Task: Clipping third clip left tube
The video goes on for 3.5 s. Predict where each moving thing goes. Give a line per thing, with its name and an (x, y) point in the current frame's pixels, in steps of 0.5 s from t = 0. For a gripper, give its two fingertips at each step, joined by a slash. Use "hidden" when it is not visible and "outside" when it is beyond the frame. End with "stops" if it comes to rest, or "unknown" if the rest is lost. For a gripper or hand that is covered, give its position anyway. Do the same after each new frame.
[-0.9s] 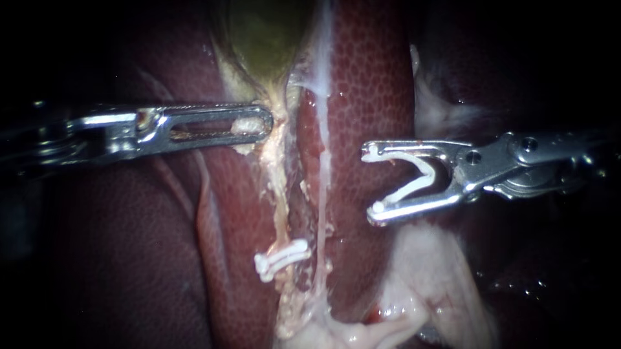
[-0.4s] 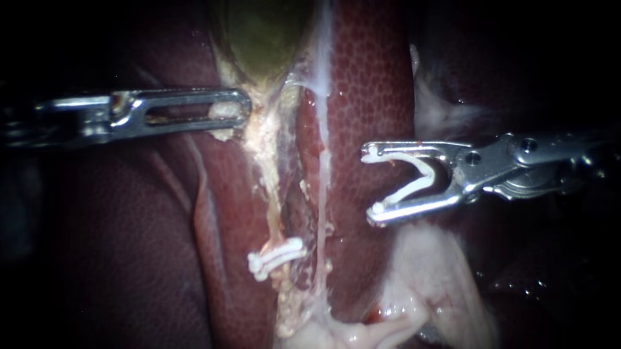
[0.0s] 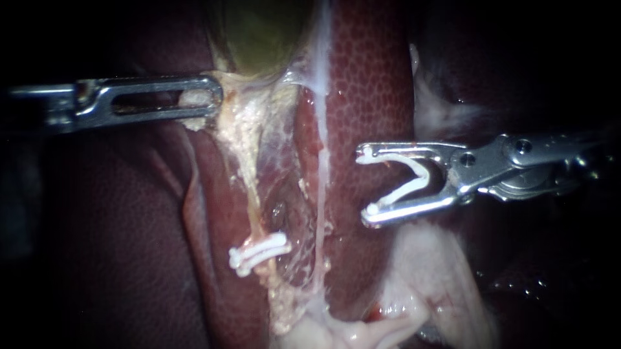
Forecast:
white surgical clip: (394, 180) (376, 185) (304, 204) (267, 213) (242, 224) (231, 225) (227, 225) (225, 221)
yellowish duct: (252, 194) (241, 192) (241, 192) (233, 193) stops
left gripper: (222, 93)/(219, 101) (206, 88)/(203, 96) (205, 90)/(202, 98) (205, 92)/(203, 100) stops
right gripper: (357, 152)/(363, 219) (340, 156)/(344, 224) (272, 176)/(274, 236) (241, 188)/(238, 245) (212, 198)/(212, 257) (199, 200)/(202, 254) (194, 202)/(198, 251) (191, 208)/(193, 241)

